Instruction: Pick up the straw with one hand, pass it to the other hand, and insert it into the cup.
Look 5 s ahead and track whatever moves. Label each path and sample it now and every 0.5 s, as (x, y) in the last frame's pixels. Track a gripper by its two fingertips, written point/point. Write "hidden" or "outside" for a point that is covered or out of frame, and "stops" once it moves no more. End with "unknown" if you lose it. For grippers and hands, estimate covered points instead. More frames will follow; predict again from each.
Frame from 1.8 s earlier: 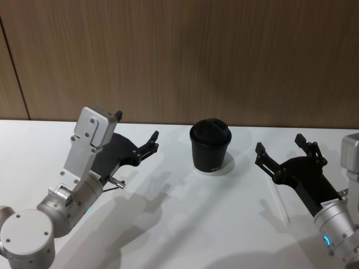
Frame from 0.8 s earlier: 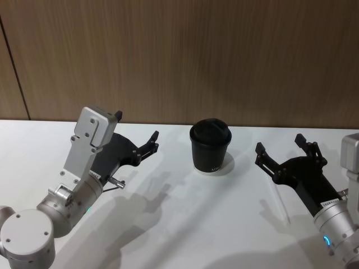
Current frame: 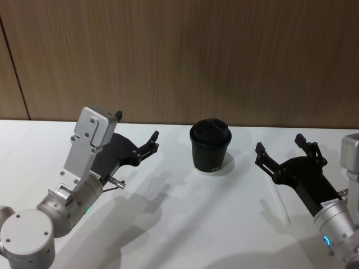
robot's right gripper: (259, 146)/(298, 137) (259, 146)/(298, 137) (259, 152)/(297, 143) (260, 164)/(298, 155) (262, 176)/(299, 167) (264, 186)/(300, 177) (266, 191)/(301, 182) (267, 197)/(302, 189) (268, 200)/(303, 193) (269, 202)/(304, 196) (269, 205)/(304, 198)

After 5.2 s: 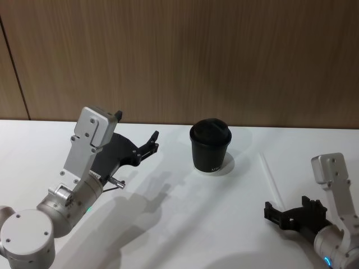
robot's right gripper: (268, 205)/(303, 199) (267, 207)/(302, 200) (269, 206)/(297, 201) (277, 205)/(289, 202) (283, 205)/(285, 204) stops

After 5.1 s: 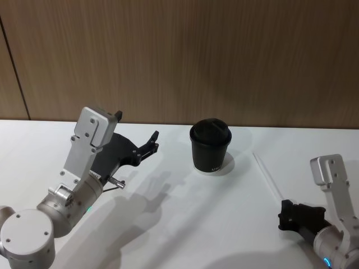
white straw: (274, 185) (279, 173) (285, 157) (285, 141) (277, 126) (264, 121) (256, 121) (248, 122) (241, 124) stops
robot's right gripper: (284, 204)/(286, 203) (290, 195)/(291, 195) (300, 183)/(301, 182) (307, 167)/(308, 166) (305, 157)/(306, 156) (298, 154)/(299, 153) (293, 153)/(294, 152) (283, 156)/(284, 155) (280, 158)/(281, 157) stops

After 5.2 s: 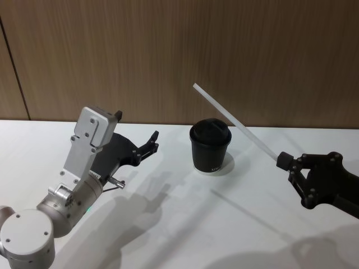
robot's left gripper: (120, 113)/(155, 133) (120, 113)/(155, 133) (120, 113)/(155, 133) (120, 113)/(155, 133) (120, 113)/(155, 133) (120, 113)/(156, 133) (129, 112)/(163, 133) (148, 108)/(179, 131) (167, 104)/(194, 128) (187, 103)/(207, 128) (200, 98)/(215, 123)

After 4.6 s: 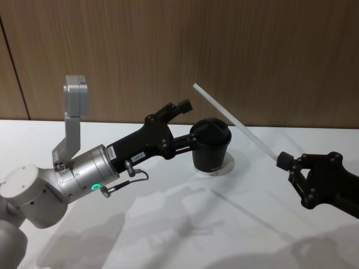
robot's left gripper: (191, 103)/(209, 127) (201, 97)/(216, 122) (205, 94)/(219, 117) (208, 89)/(222, 111) (211, 90)/(223, 105) (214, 95)/(218, 101) (214, 97)/(216, 100) (214, 98)/(214, 99) (213, 98)/(214, 99) (214, 98)/(214, 99) (219, 96)/(220, 97)
robot's right gripper: (278, 158)/(279, 157) (278, 158)/(279, 157) (278, 158)/(279, 157) (278, 158)/(279, 157) (278, 158)/(279, 157) (278, 158)/(279, 157) (278, 158)/(279, 157) (278, 158)/(279, 157) (274, 161)/(280, 153) (266, 168)/(284, 145) (263, 174)/(289, 140)

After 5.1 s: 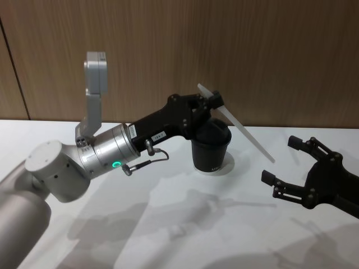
white straw: (237, 123) (228, 113) (219, 102) (211, 94) (207, 95) (203, 95) (199, 97) (198, 102) (195, 122) (195, 126) (195, 126)
robot's left gripper: (220, 95)/(221, 96) (222, 85)/(223, 86) (216, 74)/(217, 75) (211, 67)/(212, 68) (206, 65)/(207, 66) (204, 66)/(205, 67) (204, 70)/(205, 71) (202, 73)/(203, 74) (201, 68)/(209, 79) (196, 61)/(215, 85) (190, 66)/(212, 94)
robot's right gripper: (263, 174)/(289, 140) (263, 174)/(289, 140) (263, 174)/(289, 140) (263, 174)/(289, 140) (263, 174)/(289, 140) (263, 174)/(289, 140) (263, 174)/(289, 140) (263, 174)/(289, 140) (263, 174)/(289, 140) (263, 174)/(289, 140) (265, 149)/(293, 119)

